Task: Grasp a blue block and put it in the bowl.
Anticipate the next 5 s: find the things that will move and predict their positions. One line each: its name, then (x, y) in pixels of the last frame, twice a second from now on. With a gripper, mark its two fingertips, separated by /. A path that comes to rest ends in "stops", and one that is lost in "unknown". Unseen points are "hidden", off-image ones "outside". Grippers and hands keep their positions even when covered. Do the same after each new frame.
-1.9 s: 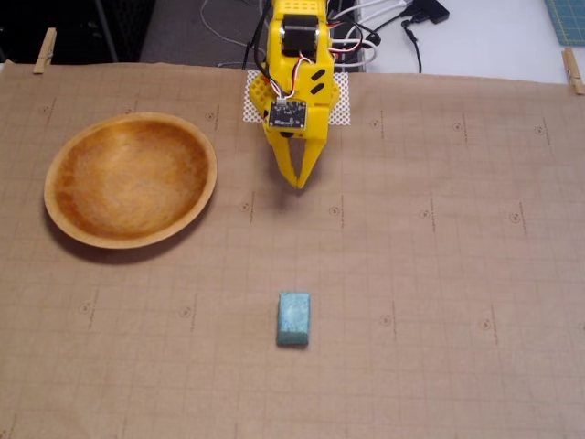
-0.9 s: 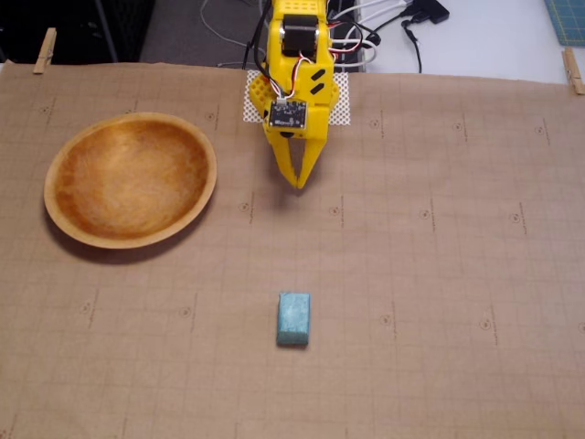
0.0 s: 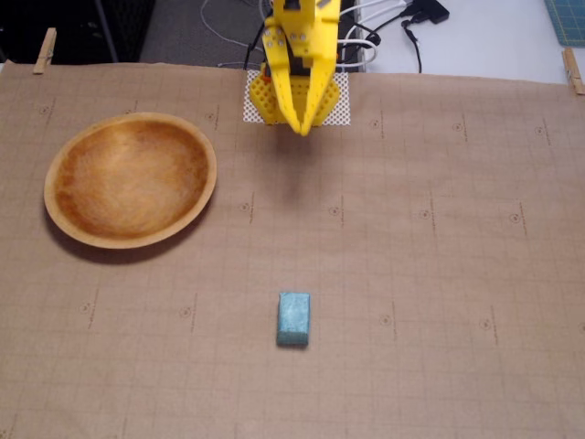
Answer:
gripper: (301, 136)/(301, 136) (287, 128)/(287, 128) (268, 185)/(257, 183) (292, 219)/(208, 210) (325, 268)/(233, 267) (324, 319)/(239, 319) (321, 328)/(240, 328) (318, 317)/(240, 317) (317, 322)/(240, 322) (317, 326)/(242, 327) (316, 335)/(283, 335)

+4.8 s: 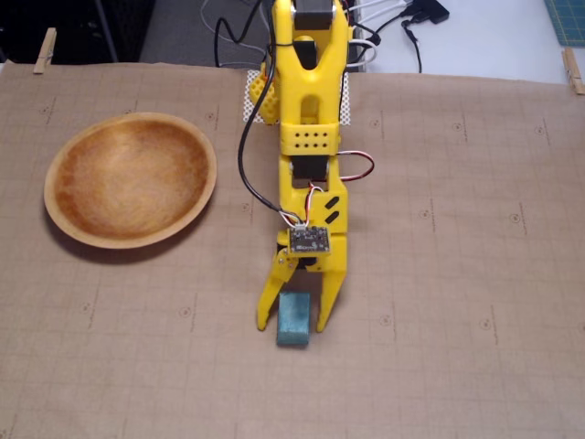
blue block: (293, 318) (300, 319) (307, 309) (315, 279) (299, 229) (242, 178) (169, 145) (135, 136) (120, 170) (105, 183) (95, 182)
gripper: (317, 333)/(265, 333) (316, 336)/(293, 336) (318, 329)/(297, 329) (329, 298)/(306, 300) (315, 251)/(290, 251) (252, 199)/(228, 195) (169, 167)/(150, 157) (137, 162)/(122, 149) (123, 193)/(110, 180) (108, 208)/(96, 195) (98, 204)/(87, 190)

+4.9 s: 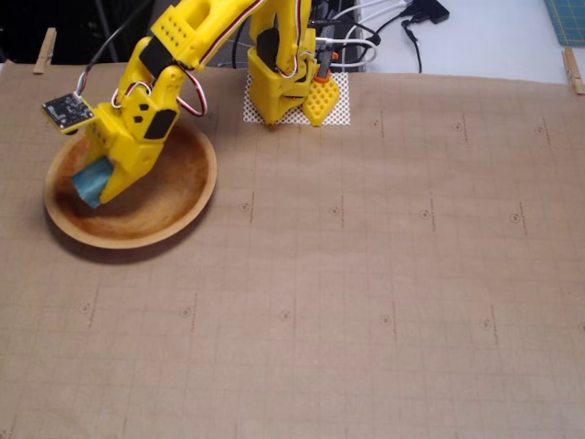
blue block: (95, 182) (94, 183) (118, 183) stops
gripper: (99, 203)/(89, 190) (98, 205)/(87, 190) (99, 203)/(70, 167) (108, 205)/(69, 160) (127, 162)/(79, 116) (188, 117)/(124, 77) (263, 100)/(190, 80) (309, 101)/(286, 100) (317, 124)/(315, 124) (300, 164)/(300, 164) (298, 195)/(298, 195)

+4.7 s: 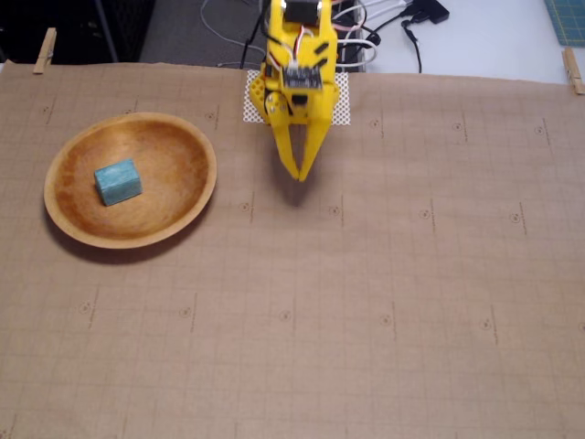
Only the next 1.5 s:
gripper: (299, 182)/(299, 182) (297, 197)/(297, 197) (297, 191)/(297, 191) (297, 188)/(297, 188)

